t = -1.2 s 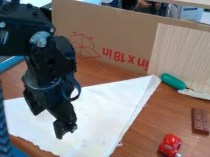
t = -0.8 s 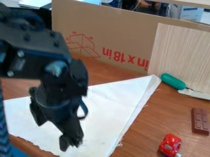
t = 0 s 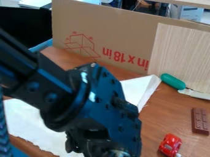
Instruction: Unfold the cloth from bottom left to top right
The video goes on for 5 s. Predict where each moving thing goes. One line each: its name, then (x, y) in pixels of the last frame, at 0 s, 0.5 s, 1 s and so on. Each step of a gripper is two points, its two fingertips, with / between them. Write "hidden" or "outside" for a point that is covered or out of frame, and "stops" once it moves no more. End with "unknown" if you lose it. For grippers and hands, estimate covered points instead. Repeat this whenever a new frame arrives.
black robot gripper: (68, 151)/(96, 156) outside outside (78, 148)/(106, 156) (75, 155)/(92, 156) (72, 153)/(82, 156) (68, 150)/(76, 156) (66, 146)/(78, 156) (67, 145)/(78, 155) (68, 143)/(79, 152) (67, 142)/(80, 152)

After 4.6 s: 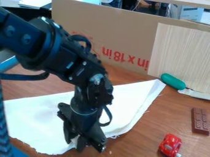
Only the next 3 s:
white cloth: (79, 115) (79, 116) (79, 116) (80, 117) (80, 117) (82, 108) (83, 99)
black robot gripper: (68, 143)/(79, 151) (68, 141)/(80, 150) (70, 138)/(77, 143) (68, 126)/(73, 129) (61, 109)/(65, 111) (53, 81)/(58, 82) (49, 60)/(53, 61)

